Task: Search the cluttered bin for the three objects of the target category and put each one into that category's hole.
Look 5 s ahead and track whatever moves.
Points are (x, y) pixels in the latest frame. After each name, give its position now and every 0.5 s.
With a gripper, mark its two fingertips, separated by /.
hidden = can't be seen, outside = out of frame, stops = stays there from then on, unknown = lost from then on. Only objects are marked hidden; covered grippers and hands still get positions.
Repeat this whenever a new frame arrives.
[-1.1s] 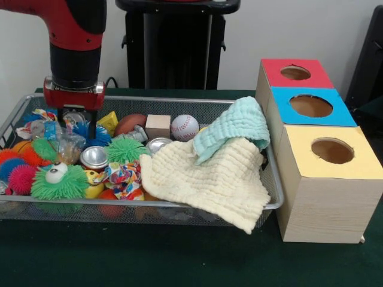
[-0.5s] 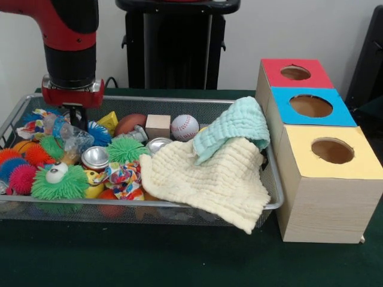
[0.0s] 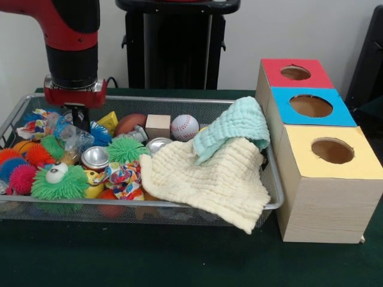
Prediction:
gripper: (79, 135)/(79, 135) (91, 134)/(91, 134) (97, 132)/(97, 132) (97, 132)/(97, 132) (95, 120)/(95, 120) (118, 92)/(118, 92) (148, 122)/(148, 122) (145, 175)/(145, 175) (154, 204)/(130, 203) (154, 205)/(130, 204) (158, 208)/(135, 207)

